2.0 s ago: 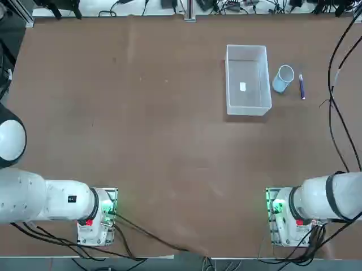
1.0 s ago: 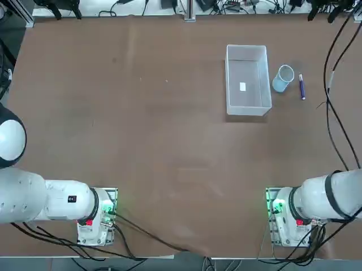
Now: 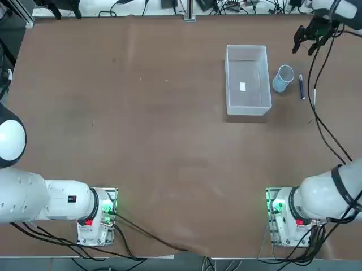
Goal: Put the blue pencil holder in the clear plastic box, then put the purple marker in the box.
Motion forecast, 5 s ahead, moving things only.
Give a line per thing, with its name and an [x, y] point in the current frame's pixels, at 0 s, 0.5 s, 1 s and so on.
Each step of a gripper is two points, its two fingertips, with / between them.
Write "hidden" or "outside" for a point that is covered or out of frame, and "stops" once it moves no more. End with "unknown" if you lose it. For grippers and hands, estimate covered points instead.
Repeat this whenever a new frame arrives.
blue pencil holder: [283, 78] [283, 78] [283, 78] [283, 78] [285, 70] [291, 53] [284, 47] [265, 52] [251, 62] [244, 69] [241, 73]
right gripper: [294, 53]/[309, 55] [290, 66]/[303, 68] [287, 73]/[299, 75] [288, 75]/[295, 77] [292, 68]/[296, 68] [298, 50]/[302, 51] [291, 43]/[296, 44] [272, 49]/[276, 50] [257, 59]/[261, 60] [250, 67]/[254, 67] [246, 71]/[249, 72]

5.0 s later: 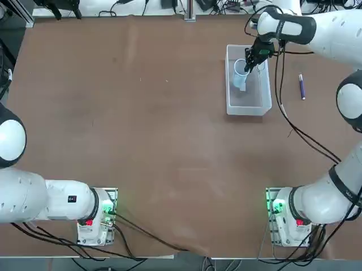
right gripper: [246, 71]/[249, 72] [244, 74]/[248, 75] [243, 76]/[247, 76] [242, 77]/[246, 77] [242, 76]/[245, 77] [239, 72]/[249, 74] [246, 64]/[261, 66] [279, 52]/[295, 54] [302, 53]/[318, 56] [312, 64]/[328, 66] [305, 76]/[319, 77]

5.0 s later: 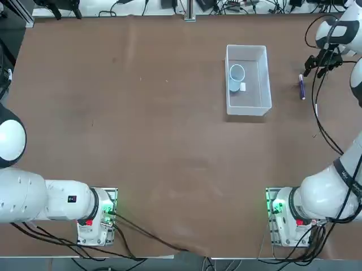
purple marker: [301, 87] [301, 87] [301, 87] [301, 87] [302, 87] [302, 87] [304, 86] [305, 77] [306, 51] [268, 53] [253, 67]
right gripper: [305, 76]/[319, 77] [299, 81]/[312, 82] [298, 84]/[310, 85] [298, 87]/[309, 87] [299, 88]/[307, 88] [300, 88]/[305, 89] [301, 87]/[306, 88] [303, 78]/[307, 79] [304, 52]/[308, 53] [266, 53]/[270, 54] [252, 68]/[256, 69]

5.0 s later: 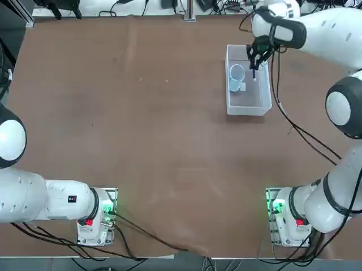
purple marker: [253, 67] [252, 78] [252, 82] [253, 86] [252, 88] stops
right gripper: [252, 68]/[256, 69] [250, 79]/[255, 80] [250, 83]/[255, 84] [251, 86]/[255, 87] [250, 88]/[254, 88] [250, 84]/[257, 85] [254, 68]/[267, 69] [264, 50]/[281, 51] [273, 27]/[291, 29] [297, 12]/[317, 14] [307, 12]/[328, 13]

